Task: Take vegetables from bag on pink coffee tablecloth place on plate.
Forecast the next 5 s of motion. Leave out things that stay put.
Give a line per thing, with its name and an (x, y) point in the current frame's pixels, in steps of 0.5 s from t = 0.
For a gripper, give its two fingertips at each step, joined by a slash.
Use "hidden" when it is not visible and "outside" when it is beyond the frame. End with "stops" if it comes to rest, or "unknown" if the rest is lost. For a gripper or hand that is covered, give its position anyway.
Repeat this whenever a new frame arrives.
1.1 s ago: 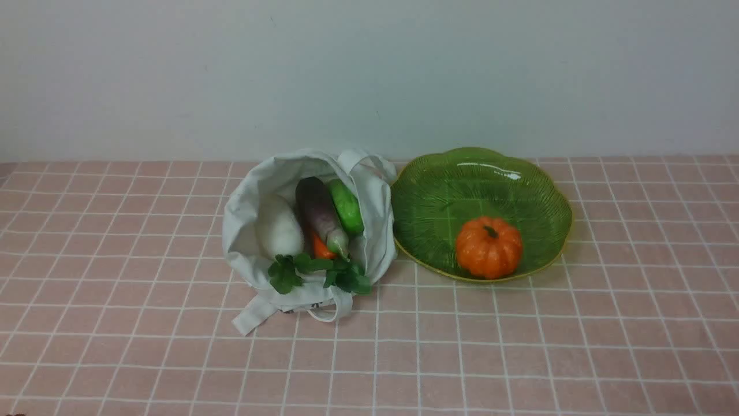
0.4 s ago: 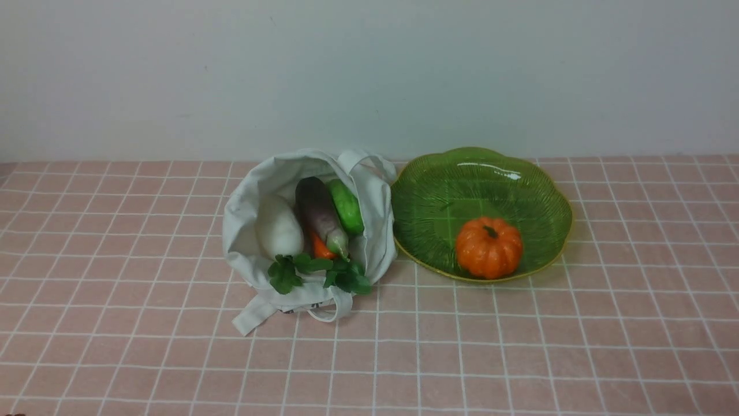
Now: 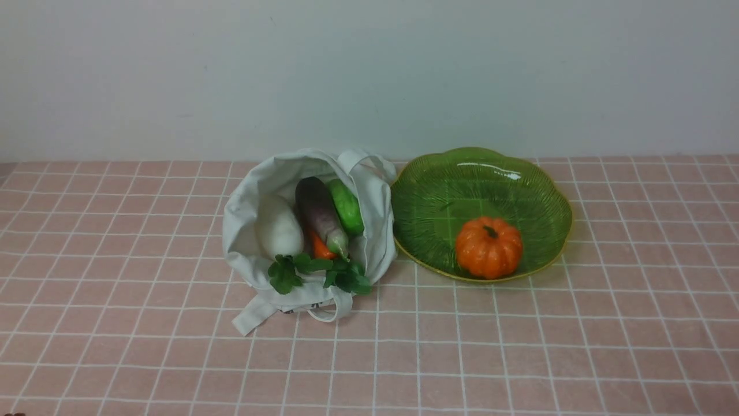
white radish with green leaves: (282, 239) (282, 239) (282, 239) (282, 239) (282, 239) (282, 239) (279, 242) (288, 226) (372, 207) (433, 213) (441, 224)
robot's left gripper: outside (92, 413)/(92, 413) (62, 355)/(62, 355) (210, 245)/(211, 244) (355, 237)/(356, 237) (281, 222)/(298, 223) (266, 237)/(305, 233) (275, 217)/(316, 219) (402, 204)/(444, 211) (435, 196)/(471, 202) (431, 172)/(482, 179)

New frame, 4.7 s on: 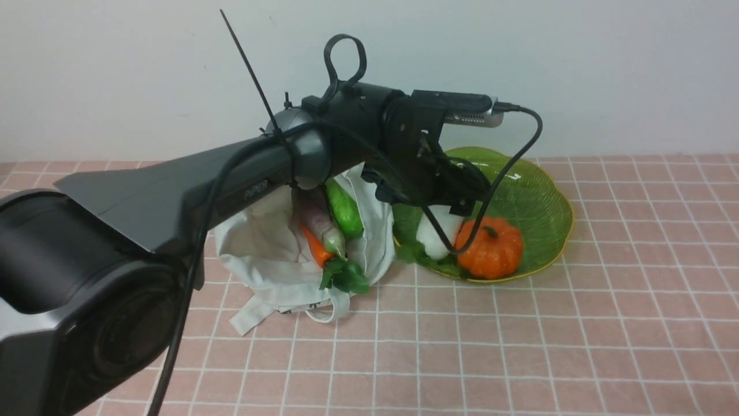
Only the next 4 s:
robot's left gripper: (431, 193)/(478, 199) (446, 68)/(472, 69) (316, 82)/(316, 82) (291, 218)/(291, 218) (279, 305)/(279, 305) (222, 346)/(222, 346) (58, 399)/(58, 399) outside outside

